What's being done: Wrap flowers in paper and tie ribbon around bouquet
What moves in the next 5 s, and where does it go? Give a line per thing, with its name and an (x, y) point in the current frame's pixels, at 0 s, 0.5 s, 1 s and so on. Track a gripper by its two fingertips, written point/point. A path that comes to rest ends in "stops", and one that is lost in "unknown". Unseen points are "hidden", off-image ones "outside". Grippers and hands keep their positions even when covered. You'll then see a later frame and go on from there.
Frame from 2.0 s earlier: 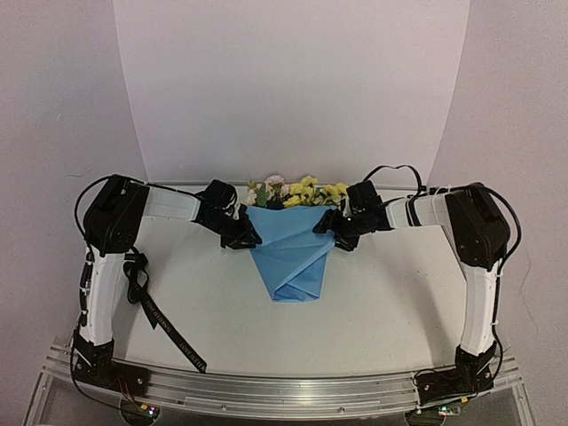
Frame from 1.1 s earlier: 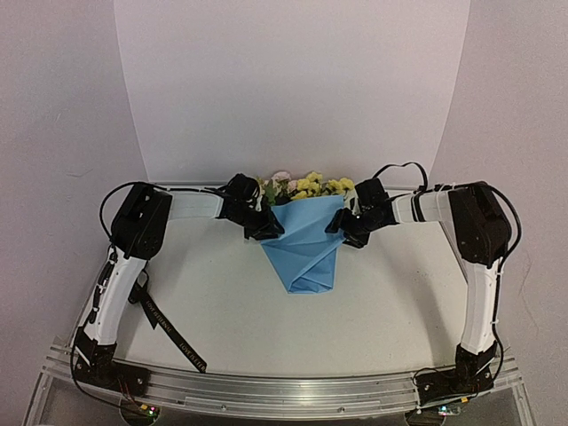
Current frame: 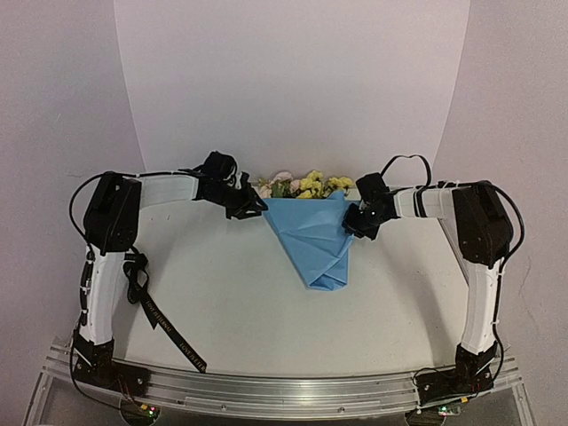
flower bouquet in blue paper: (310, 224) (317, 225) (316, 224) (316, 224) (317, 224) (347, 221) (373, 221) stops
black printed ribbon: (149, 304) (149, 304) (149, 304) (149, 304) (149, 304) (149, 304) (149, 304) (149, 304) (149, 304) (150, 304) (163, 299)
left gripper: (268, 209)/(262, 214) (225, 226)/(217, 233) (177, 242)/(164, 254) (172, 253)/(158, 265) (173, 254)/(159, 266) (175, 255)/(162, 267) (178, 256)/(165, 268) (178, 256)/(164, 268) (164, 262)/(149, 275) (160, 288)/(145, 298) (173, 297)/(159, 304)
right gripper: (343, 226)/(347, 232) (350, 227)/(355, 232) (341, 212)/(367, 227) (335, 230)/(358, 242) (342, 236)/(351, 240) (368, 225)/(375, 229) (392, 221)/(399, 227) (397, 202)/(420, 218) (389, 201)/(415, 215) (347, 218)/(376, 230) (310, 239)/(338, 248)

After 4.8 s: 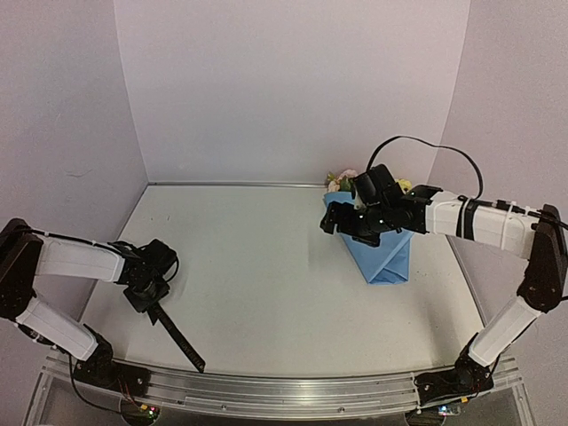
black printed ribbon: (151, 304) (182, 292) (213, 281) (227, 275) (230, 272) (237, 269) (246, 266) (253, 264) stops
left gripper: (157, 304)/(142, 312) (197, 286)/(185, 292) (236, 268)/(229, 272) (250, 259)/(244, 263) (243, 244)/(230, 252) (235, 242)/(217, 253) (228, 256)/(209, 265) (223, 265)/(203, 273) (221, 263)/(202, 270) (219, 261)/(201, 267) (216, 254)/(201, 259)
right gripper: (322, 229)/(352, 239) (292, 253)/(316, 262) (262, 277)/(281, 286) (241, 290)/(257, 298) (249, 279)/(258, 286) (271, 258)/(275, 265) (292, 239)/(297, 243) (308, 225)/(314, 227) (309, 225)/(314, 228) stops

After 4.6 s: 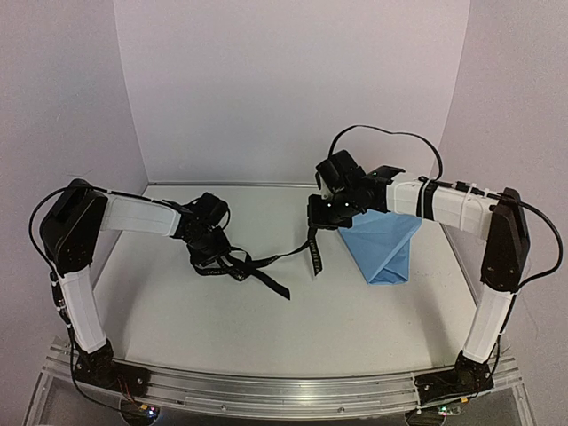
black printed ribbon: (254, 264) (254, 263) (255, 263) (257, 258) (265, 236) (270, 259) stops
left gripper: (219, 261)/(201, 267) (215, 253)/(202, 258) (212, 245)/(202, 249) (195, 232)/(190, 234) (127, 196)/(122, 199) (125, 223)/(121, 226) (130, 240)/(125, 242) (155, 227)/(145, 234) (185, 208)/(168, 220) (202, 205)/(185, 218) (215, 208)/(200, 221)
right gripper: (310, 225)/(315, 228) (314, 224)/(319, 227) (317, 224)/(323, 226) (333, 217)/(338, 220) (396, 191)/(401, 195) (401, 231)/(408, 236) (404, 259)/(412, 264) (400, 250)/(414, 260) (394, 232)/(415, 249) (389, 223)/(408, 237) (385, 218)/(397, 225)

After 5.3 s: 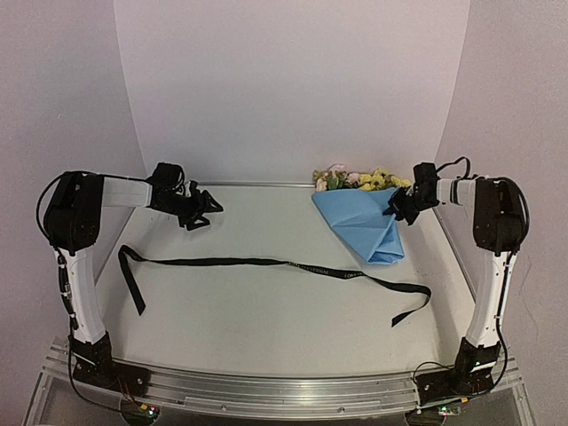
flower bouquet in blue paper: (362, 210) (329, 215) (297, 223) (276, 235) (270, 246) (273, 249) (276, 252) stops
left gripper: (224, 209)/(210, 223) (222, 218)/(209, 232) (219, 226)/(205, 240) (216, 230)/(202, 245) (219, 231)/(206, 246) (243, 235)/(232, 247) (266, 239)/(258, 247) (283, 243)/(276, 250) (291, 249)/(284, 256) stops
right gripper: (382, 214)/(390, 217) (350, 218)/(358, 222) (318, 227)/(326, 232) (299, 237)/(307, 243) (294, 248)/(301, 253) (298, 251)/(306, 260) (303, 255)/(311, 267) (326, 264)/(338, 278) (372, 279)/(390, 293) (397, 304)/(412, 318) (399, 290)/(408, 300)

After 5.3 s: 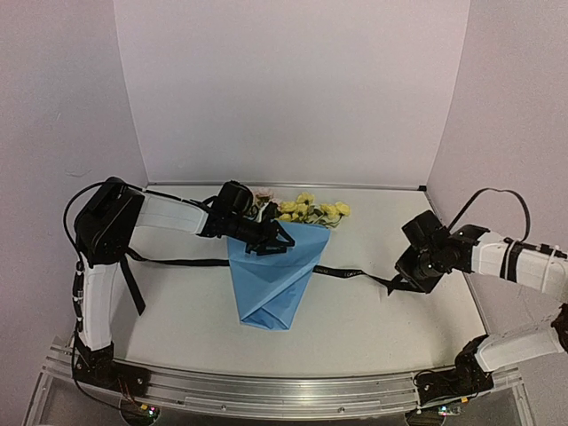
black printed ribbon: (268, 262) (264, 262) (250, 255) (241, 258) (240, 259) (240, 259) (240, 259) (241, 258) (253, 253) (259, 253) (262, 255)
left gripper: (296, 243)/(287, 251) (293, 242)/(286, 250) (200, 216)/(189, 229) (134, 256)/(116, 275) (137, 280)/(119, 296) (139, 272)/(120, 288) (137, 266)/(130, 269) (147, 259)/(141, 262) (231, 243)/(226, 246) (265, 239)/(260, 244) (276, 234)/(272, 239)
right gripper: (396, 269)/(402, 277) (365, 217)/(370, 224) (281, 182)/(286, 189) (248, 211)/(254, 217) (236, 217)/(243, 221) (233, 217)/(240, 222) (231, 219)/(238, 223) (232, 223)/(239, 228) (233, 224)/(240, 229) (247, 217)/(263, 229) (286, 201)/(309, 220)

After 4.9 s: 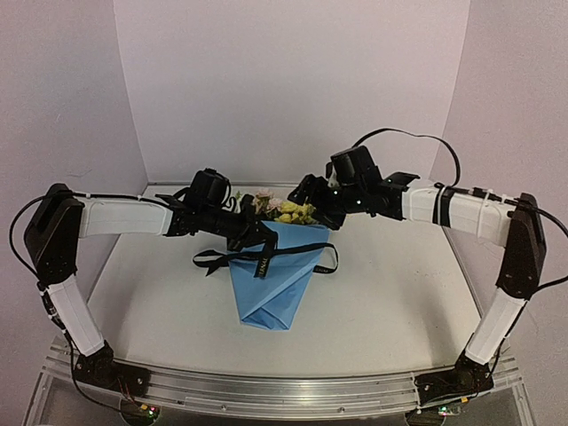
left gripper: (277, 235)/(272, 240) (272, 228)/(268, 232) (270, 223)/(266, 227) (271, 224)/(265, 231) (250, 225)/(236, 235) (255, 224)/(243, 233) (261, 222)/(253, 230) (268, 220)/(263, 227) (273, 219)/(268, 226) (278, 217)/(272, 224) (280, 217)/(275, 223)
right gripper: (288, 198)/(312, 217) (272, 219)/(288, 234) (258, 241)/(268, 249) (261, 240)/(267, 247) (278, 221)/(283, 225) (288, 221)/(295, 225) (299, 221)/(306, 226) (309, 222)/(318, 227) (312, 229)/(321, 234) (315, 237)/(323, 242) (317, 242)/(324, 247)

